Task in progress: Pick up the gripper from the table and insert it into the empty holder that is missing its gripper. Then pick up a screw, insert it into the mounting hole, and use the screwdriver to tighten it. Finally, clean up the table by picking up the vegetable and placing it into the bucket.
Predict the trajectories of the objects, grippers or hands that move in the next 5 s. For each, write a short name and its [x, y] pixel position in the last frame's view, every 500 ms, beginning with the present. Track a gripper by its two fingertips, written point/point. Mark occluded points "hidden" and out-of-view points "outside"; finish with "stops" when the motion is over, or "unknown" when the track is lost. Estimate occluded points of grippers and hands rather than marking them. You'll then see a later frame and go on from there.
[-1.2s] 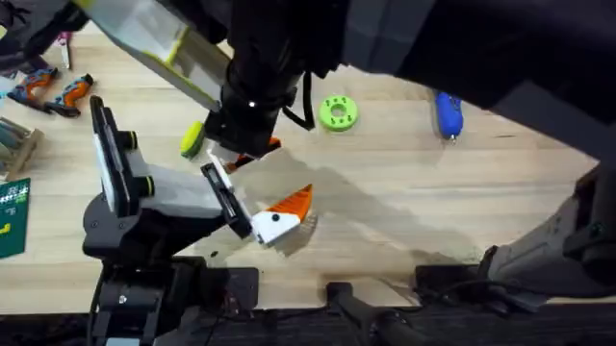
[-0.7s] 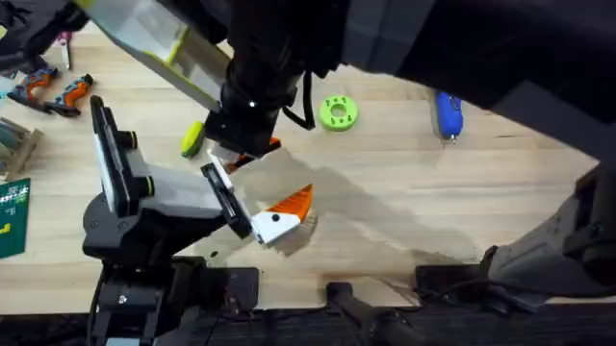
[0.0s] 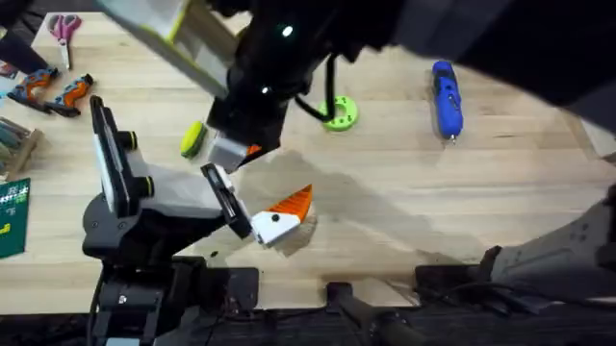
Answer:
blue electric screwdriver: [448, 100] [448, 100] [448, 100] [448, 100] [448, 100] [448, 100] [448, 100] [448, 100] [448, 100] [455, 98] [466, 81]
left gripper: [280, 143]/[311, 185] [280, 143]/[311, 185] [283, 146]/[308, 180] [294, 160]/[295, 162] stops
right gripper: [220, 147]/[248, 149] [304, 44]/[360, 35] [406, 18]/[470, 4] [449, 43]/[512, 28] [465, 70]/[527, 67] [446, 81]/[496, 83] [427, 85]/[471, 85] [419, 91]/[462, 87] [418, 97]/[458, 92] [439, 90]/[459, 88] [448, 68]/[471, 69]

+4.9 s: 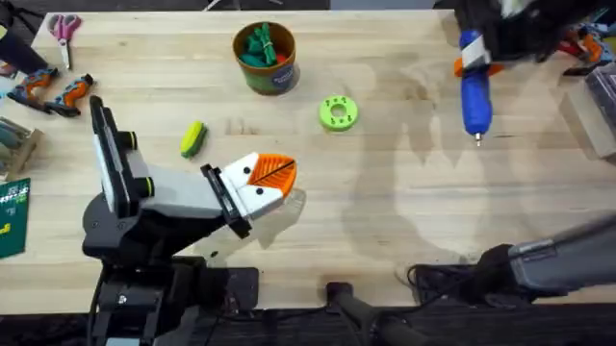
blue electric screwdriver: [475, 85] [434, 69] [394, 53] [347, 48] [289, 61] [232, 74] [214, 80] [207, 84] [202, 86] [201, 82] [197, 67]
right gripper: [456, 72]/[480, 74] [417, 52]/[436, 48] [378, 33]/[392, 22] [330, 32]/[343, 11] [270, 60]/[286, 25] [210, 89]/[229, 39] [192, 97]/[210, 45] [185, 101]/[202, 47] [180, 102]/[196, 48] [179, 96]/[195, 43] [166, 69]/[186, 28]

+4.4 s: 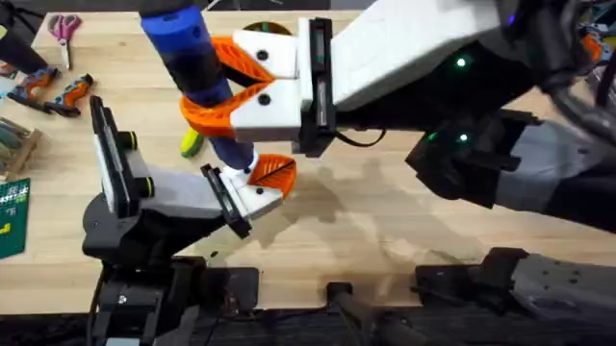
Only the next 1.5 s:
blue electric screwdriver: [202, 85] [198, 70] [193, 55] [189, 40]
right gripper: [181, 101]/[196, 46] [169, 74]/[188, 31] [157, 48]/[180, 15] [144, 21]/[171, 0]

